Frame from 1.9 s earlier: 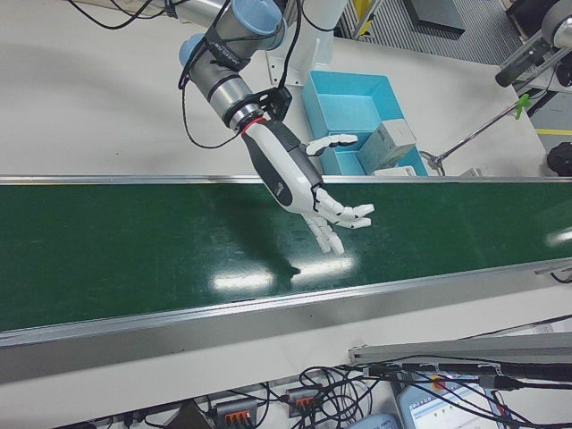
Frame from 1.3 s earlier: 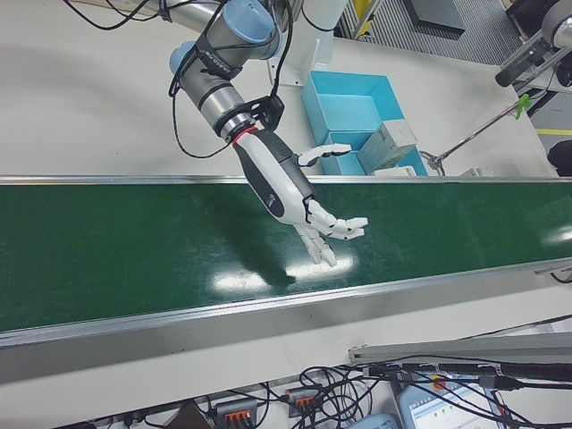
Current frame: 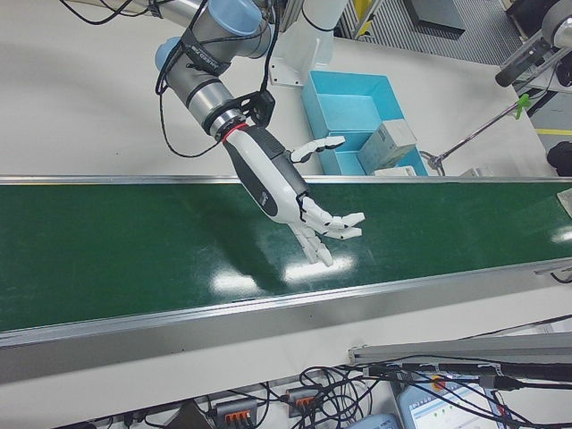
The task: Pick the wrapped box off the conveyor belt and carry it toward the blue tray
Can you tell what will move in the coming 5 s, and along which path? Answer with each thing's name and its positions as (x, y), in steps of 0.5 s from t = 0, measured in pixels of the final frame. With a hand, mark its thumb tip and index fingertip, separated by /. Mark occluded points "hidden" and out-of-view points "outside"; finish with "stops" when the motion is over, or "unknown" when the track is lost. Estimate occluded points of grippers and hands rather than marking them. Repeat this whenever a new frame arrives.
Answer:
wrapped white box: (568, 201) (566, 200) (564, 199) (561, 199) (558, 198) (555, 197) (552, 196) (549, 195) (545, 193) (537, 193) (528, 192)
white printed carton: hidden hidden hidden (553, 173) (550, 172) (543, 169) (541, 165) (542, 161) (543, 156) (539, 150) (533, 144)
white five-fingered robot hand: (344, 139)/(364, 215) (345, 140)/(364, 215) (346, 140)/(365, 215) (346, 143)/(365, 214) (347, 143)/(367, 214) (349, 139)/(368, 212) (350, 136)/(371, 208) (352, 134)/(373, 204) (354, 132)/(376, 199) stops
human hand: outside outside outside (566, 170)/(563, 165) (565, 171)/(562, 167) (562, 173)/(560, 169) (561, 167)/(556, 163) (561, 154)/(551, 152) (561, 141)/(547, 140) (560, 144)/(545, 136) (559, 149)/(544, 132)

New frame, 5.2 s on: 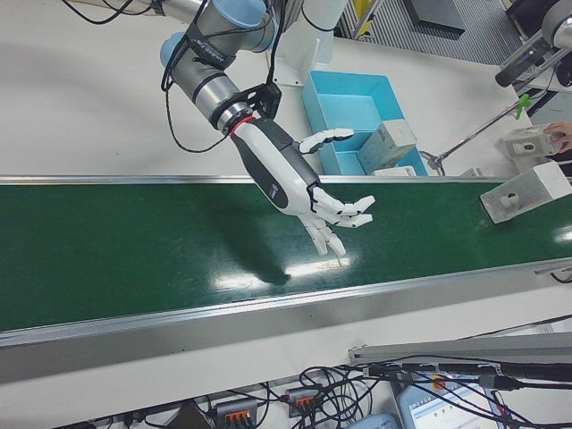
wrapped white box: (525, 192) (519, 192) (512, 192) (504, 192) (494, 192) (484, 193) (474, 193) (464, 193) (455, 193) (445, 193) (435, 193)
white five-fingered robot hand: (353, 132)/(374, 198) (352, 141)/(374, 198) (351, 149)/(374, 198) (346, 138)/(371, 205) (343, 130)/(368, 213) (343, 138)/(368, 215) (344, 147)/(367, 217) stops

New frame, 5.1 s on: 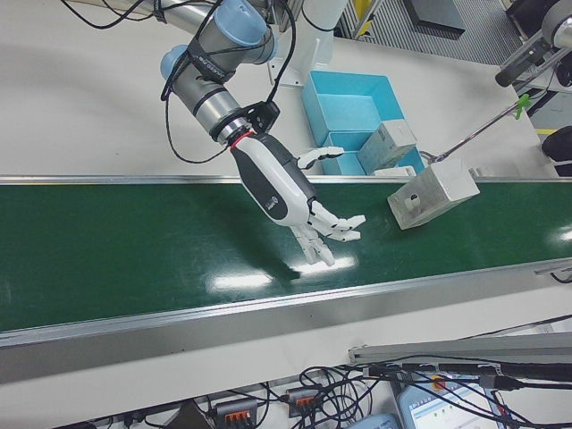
wrapped white box: (433, 193) (424, 193) (414, 193) (405, 193) (394, 192) (384, 191) (373, 189) (372, 176) (379, 152) (388, 129) (393, 115)
white five-fingered robot hand: (343, 150)/(365, 218) (344, 151)/(366, 215) (345, 151)/(366, 215) (346, 152)/(366, 214) (347, 154)/(368, 215) (349, 158)/(371, 216) (351, 162)/(373, 218) (353, 152)/(379, 205) (354, 128)/(387, 177) (369, 104)/(394, 155) (377, 89)/(397, 140)
human hand: outside outside outside outside outside outside (568, 175)/(565, 165) (567, 175)/(565, 164) (564, 176)/(566, 161) (539, 176)/(530, 164) (514, 175)/(499, 167)

